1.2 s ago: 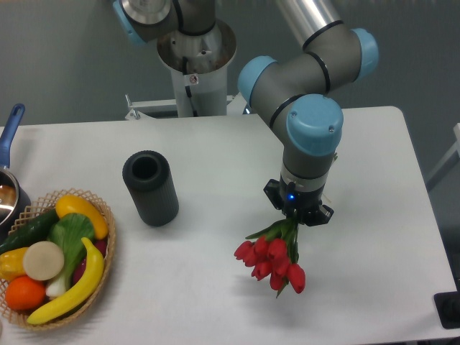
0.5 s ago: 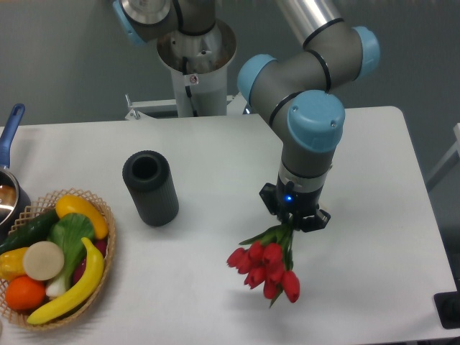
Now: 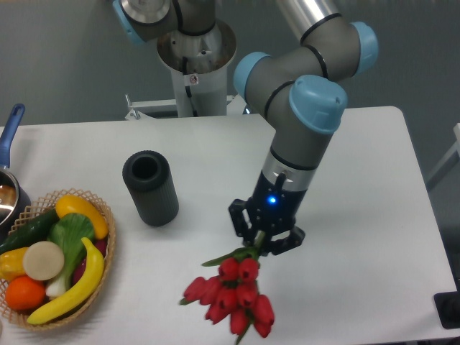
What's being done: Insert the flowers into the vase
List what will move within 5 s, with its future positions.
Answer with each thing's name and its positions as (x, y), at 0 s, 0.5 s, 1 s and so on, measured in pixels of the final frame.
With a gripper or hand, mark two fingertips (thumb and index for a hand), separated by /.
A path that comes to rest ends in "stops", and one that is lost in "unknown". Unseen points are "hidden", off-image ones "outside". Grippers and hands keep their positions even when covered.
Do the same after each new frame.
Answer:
red tulip bouquet: (234, 286) (172, 245) (120, 198) (105, 132) (96, 90) (96, 83) (97, 86) (99, 92) (100, 101) (106, 117) (112, 134)
gripper: (254, 259)/(254, 259) (186, 249)/(185, 249) (145, 194)/(143, 192) (124, 154)/(122, 152) (114, 111)/(113, 110) (115, 109)/(113, 107) (115, 113)/(113, 110) (117, 117)/(114, 115) (117, 124)/(114, 121) (124, 138)/(121, 134) (129, 151)/(126, 147)

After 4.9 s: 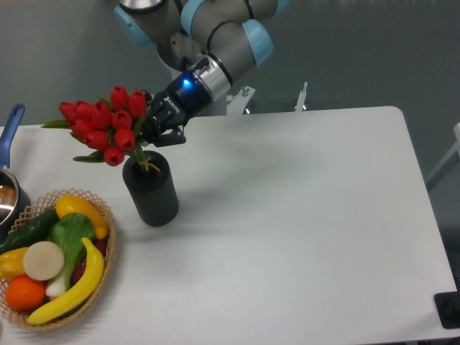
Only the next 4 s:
red tulip bouquet: (111, 132) (114, 141) (117, 149) (120, 152) (121, 152) (121, 151) (121, 150) stops
human hand: outside outside outside outside outside outside (128, 281)/(148, 273) (135, 220)/(185, 201) (135, 211)/(178, 192)
gripper: (128, 148)/(124, 144) (133, 159)/(127, 152) (139, 168)/(128, 153) (149, 171)/(126, 141) (151, 170)/(127, 139) (179, 164)/(151, 137) (222, 154)/(189, 134) (292, 171)/(249, 155) (330, 191)/(288, 176)

